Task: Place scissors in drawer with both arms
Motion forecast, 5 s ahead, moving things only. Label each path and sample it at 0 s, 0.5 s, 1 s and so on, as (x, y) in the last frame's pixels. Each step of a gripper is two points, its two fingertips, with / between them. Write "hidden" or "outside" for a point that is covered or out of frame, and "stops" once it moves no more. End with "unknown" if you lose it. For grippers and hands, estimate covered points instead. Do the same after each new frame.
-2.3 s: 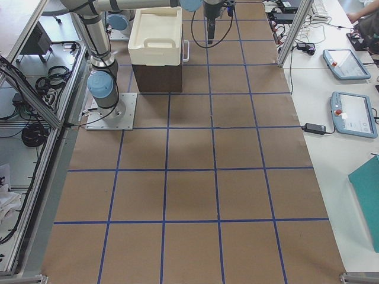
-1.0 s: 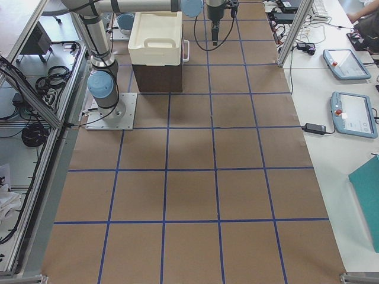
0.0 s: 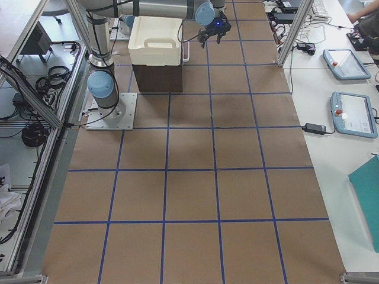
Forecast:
robot's left gripper: (210, 3)/(200, 5) (219, 6)/(208, 6) (224, 7)/(213, 8) (223, 10)/(213, 11) (224, 12)/(214, 12) (222, 13)/(215, 13) (222, 12)/(216, 12) (222, 11)/(216, 12) (221, 12)/(216, 12) (221, 11)/(217, 12) (219, 7)/(215, 7)
robot's right gripper: (218, 43)/(204, 48) (212, 48)/(197, 48) (207, 50)/(193, 48) (203, 52)/(189, 49) (201, 52)/(188, 48) (200, 53)/(186, 49) (199, 54)/(186, 50) (198, 54)/(185, 50) stops

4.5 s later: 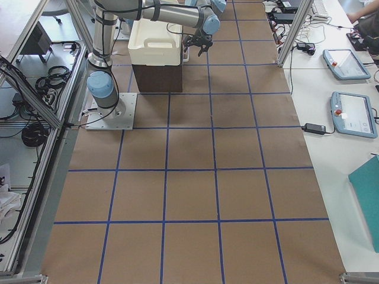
wooden drawer with white handle: (167, 53) (167, 53) (168, 53) (170, 53) (174, 53) (179, 54) (184, 54) (187, 54) (190, 54) (193, 55) (196, 55)
robot's left gripper: (221, 11)/(217, 12) (218, 6)/(215, 6) outside outside outside outside stops
robot's right gripper: (198, 56)/(185, 52) (198, 57)/(185, 53) (199, 57)/(186, 54) (202, 56)/(189, 54) (206, 55)/(193, 54) (212, 55)/(199, 55) (215, 55)/(203, 55) (219, 54)/(207, 55) (222, 54)/(210, 55) (226, 55)/(213, 56) (228, 55)/(216, 57)

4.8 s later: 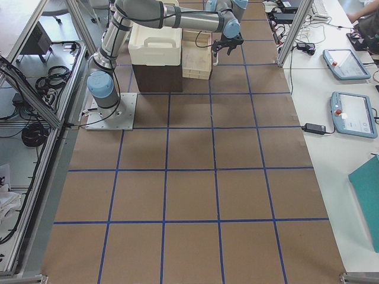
orange-handled scissors: hidden hidden hidden hidden hidden (205, 26) (201, 32) (195, 43) (193, 48) (190, 52) (190, 52)
robot's left gripper: outside outside outside outside outside (206, 13)/(201, 13) (203, 36)/(198, 35) (198, 44)/(193, 44) (194, 48)/(189, 47) (195, 49)/(185, 46) (201, 43)/(187, 41)
robot's right gripper: (227, 55)/(215, 57) (229, 55)/(217, 57) (230, 54)/(218, 56) (227, 47)/(215, 49) (226, 38)/(217, 44) (228, 37)/(224, 46) (227, 37)/(226, 47) (229, 41)/(230, 52) (233, 46)/(233, 57) stops

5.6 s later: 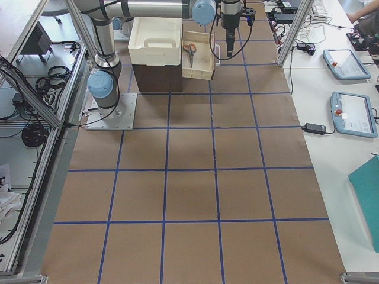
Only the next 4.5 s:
robot's left gripper: (216, 23)/(201, 24) outside/(198, 2) outside outside outside outside outside stops
robot's right gripper: (229, 43)/(229, 54) (219, 30)/(220, 42) (214, 32)/(215, 43) stops

